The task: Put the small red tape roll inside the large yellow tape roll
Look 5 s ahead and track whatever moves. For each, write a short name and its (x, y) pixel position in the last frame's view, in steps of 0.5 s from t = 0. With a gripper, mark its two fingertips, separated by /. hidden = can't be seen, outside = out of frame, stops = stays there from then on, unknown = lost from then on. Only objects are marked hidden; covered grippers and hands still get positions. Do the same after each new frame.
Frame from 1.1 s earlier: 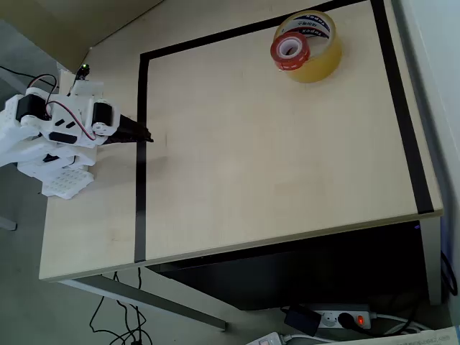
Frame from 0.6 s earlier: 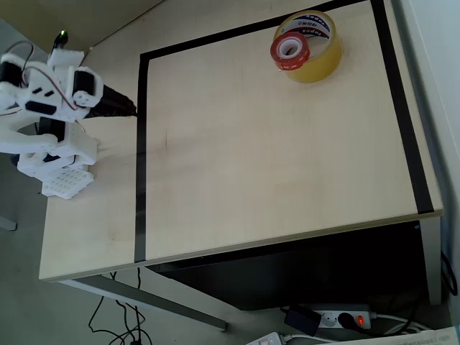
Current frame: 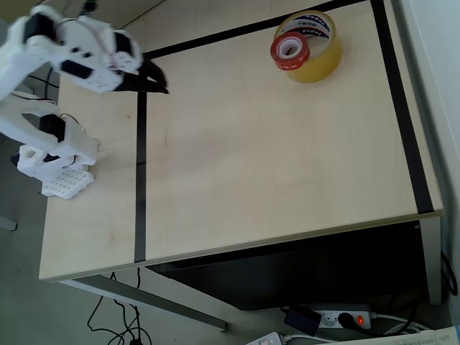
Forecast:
small red tape roll: (290, 51) (290, 51) (290, 51) (290, 51) (292, 49) (296, 47) (300, 45) stops
gripper: (167, 88)/(167, 88) (223, 81)/(223, 81) (257, 103)/(257, 103) (275, 103)/(275, 103) (289, 73)/(289, 73) (292, 62)/(292, 62) (268, 111)/(268, 111) (215, 66)/(215, 66) (132, 45)/(132, 44) (134, 116)/(134, 116) (148, 139)/(148, 139)

